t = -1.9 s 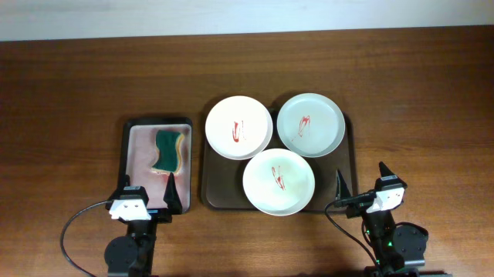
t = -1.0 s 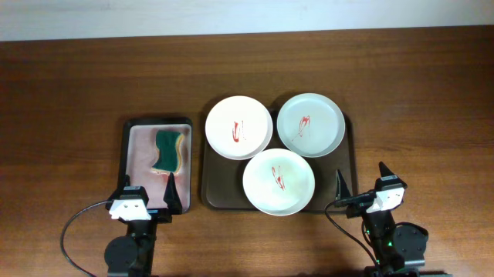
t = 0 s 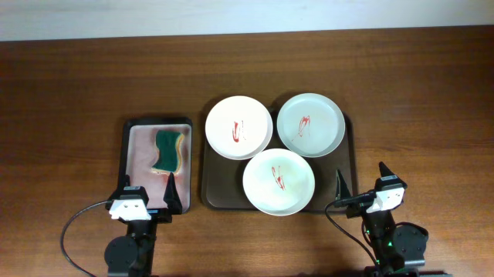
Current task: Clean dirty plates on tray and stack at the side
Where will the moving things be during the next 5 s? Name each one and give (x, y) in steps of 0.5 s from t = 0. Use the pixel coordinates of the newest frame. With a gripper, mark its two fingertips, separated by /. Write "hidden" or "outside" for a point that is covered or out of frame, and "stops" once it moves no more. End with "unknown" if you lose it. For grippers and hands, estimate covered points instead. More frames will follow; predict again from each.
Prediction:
green and yellow sponge: (168, 152) (168, 152) (168, 152) (168, 152) (168, 152) (169, 154) (169, 158) (168, 159) (169, 161) (165, 150) (159, 140)
robot's left gripper: (129, 177)/(170, 175) (131, 177)/(172, 176) (135, 172)/(176, 172) (135, 143)/(176, 140) (145, 137)/(181, 133) (162, 158)/(177, 156) (158, 164)/(177, 162) (162, 159)/(174, 157) (168, 161)/(168, 161) (163, 148)/(163, 148) (151, 142)/(151, 142)
robot's right gripper: (339, 171)/(379, 164) (339, 171)/(378, 164) (337, 175)/(375, 170) (335, 165)/(373, 166) (326, 158)/(362, 161) (326, 158)/(361, 161) (326, 161)/(362, 165) (311, 173)/(335, 176) (311, 182)/(314, 182) stops

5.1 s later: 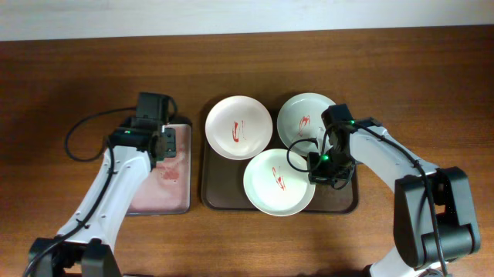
green and yellow sponge: (158, 138) (161, 137) (161, 137) (176, 153) (182, 160) (195, 165) (241, 170) (274, 172) (255, 165) (263, 182) (228, 169)
pale green plate: (279, 182) (279, 182) (279, 182) (279, 182) (279, 182) (278, 183) (272, 186) (267, 188) stops
robot's left gripper: (153, 142)/(153, 142) (155, 141)/(155, 141) (155, 141)/(155, 141) (174, 152)/(174, 152) (178, 171)/(178, 171) (185, 166)/(185, 166) (245, 152)/(245, 152) (272, 178)/(272, 178) (249, 164)/(249, 164) (270, 186)/(270, 186) (234, 168)/(234, 168)
robot's right gripper: (312, 182)/(312, 182) (312, 182)/(312, 182) (312, 182)/(312, 182) (312, 182)/(312, 182) (312, 183)/(312, 183) (312, 184)/(312, 184) (306, 185)/(306, 185) (300, 188)/(300, 188) (298, 188)/(298, 188) (298, 188)/(298, 188) (295, 189)/(302, 189)

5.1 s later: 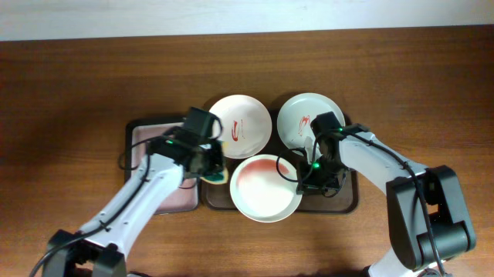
green and yellow sponge: (215, 163) (175, 157) (178, 162) (178, 166) stops
pale green plate: (266, 188) (280, 172) (289, 148) (286, 134) (291, 125) (292, 119) (322, 113) (385, 132) (398, 142) stops
pale pink plate: (239, 127) (239, 127) (239, 127) (239, 127) (239, 127) (239, 127) (239, 127) (239, 127) (239, 127) (239, 127) (241, 140)
robot's left gripper: (215, 164)/(215, 164) (172, 157)/(172, 157) (161, 172)/(189, 171) (174, 181)/(174, 181) (160, 162)/(184, 161) stops
robot's right gripper: (297, 193)/(301, 193) (316, 166)/(316, 166) (317, 146)/(317, 146) (316, 132)/(317, 132) (326, 125)/(326, 125) (328, 114)/(328, 114) (350, 120)/(350, 120) (434, 157)/(434, 157) (390, 138)/(399, 146) (273, 127)/(292, 127) (266, 150)/(268, 150)

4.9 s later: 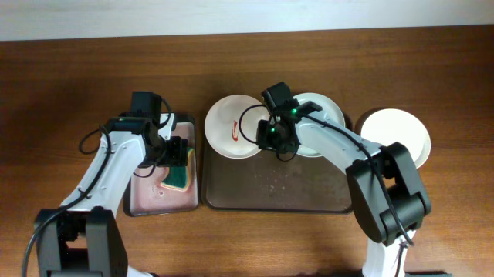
green and yellow sponge: (178, 169) (178, 169) (178, 169) (178, 169) (179, 168) (172, 165) (174, 167) (152, 138) (147, 131) (173, 153) (183, 156)
pale pink plate: (239, 127) (246, 175) (251, 164) (245, 168) stops
robot's left gripper: (159, 159)/(185, 158) (159, 159)/(185, 158) (159, 159)/(185, 158) (164, 167)/(186, 166) (178, 171)/(178, 171) (159, 165)/(181, 163) (172, 166)/(172, 166) (151, 139)/(151, 139) (152, 137)/(152, 137) (166, 145)/(166, 145) (185, 156)/(185, 156)
robot's right gripper: (259, 143)/(269, 145) (277, 184)/(281, 185) (283, 168)/(283, 168) (278, 170)/(278, 170) stops

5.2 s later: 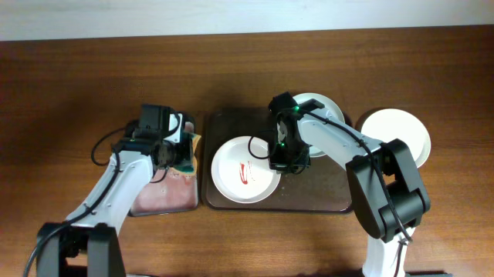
green and yellow sponge: (186, 155) (225, 155) (246, 165) (231, 160) (235, 160) (234, 162) (232, 160) (214, 159) (192, 158) (178, 161) (177, 165)
pale pink plate: (246, 169) (246, 169) (246, 170) (244, 171) (245, 172) (244, 172) (245, 172) (245, 171) (246, 170) (255, 159) (265, 137)
robot's left gripper: (185, 152)/(185, 152) (224, 154)/(224, 154) (249, 166)/(249, 166) (218, 154)/(218, 154) (239, 162)/(239, 162) (228, 165)/(228, 165) (217, 151)/(217, 151) (240, 174)/(240, 174) (208, 158)/(208, 158) (174, 164)/(174, 164) (161, 157)/(187, 153)
robot's right gripper: (278, 172)/(279, 172) (278, 172)/(279, 172) (279, 173)/(279, 173) (274, 173)/(282, 173) (278, 172)/(278, 172) (276, 172)/(277, 172) (276, 172)/(279, 172) (277, 172)/(278, 172) (276, 172)/(278, 173) (296, 150)/(296, 150) (293, 130)/(293, 130)

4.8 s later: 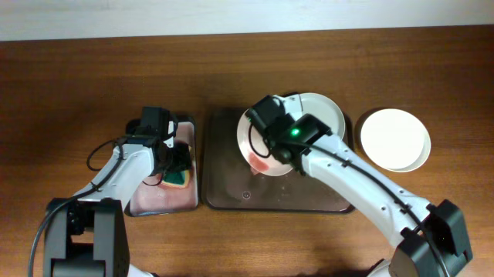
pale pink plate: (269, 142) (259, 129) (260, 125) (270, 117) (300, 115) (348, 127) (397, 139) stops
pale blue plate: (311, 125) (311, 125) (311, 125) (311, 125) (311, 125) (311, 125) (311, 125) (311, 125) (285, 157) (265, 161) (266, 161)
robot's left gripper: (162, 164)/(186, 160) (170, 154)/(181, 152) (161, 165)/(184, 162) (170, 171)/(175, 171) (160, 173)/(184, 170) (160, 173)/(184, 170) (160, 173)/(184, 170) (160, 173)/(185, 170) (160, 173)/(184, 170) (161, 170)/(185, 167) (172, 162)/(175, 161)
robot's right gripper: (300, 134)/(300, 134) (288, 125)/(288, 125) (293, 120)/(293, 120) (293, 120)/(293, 120) (372, 122)/(372, 122) (438, 155)/(441, 158) (365, 127)/(379, 135) (331, 137)/(343, 141) (315, 166)/(315, 166) (301, 159)/(305, 160) (298, 165)/(298, 165)

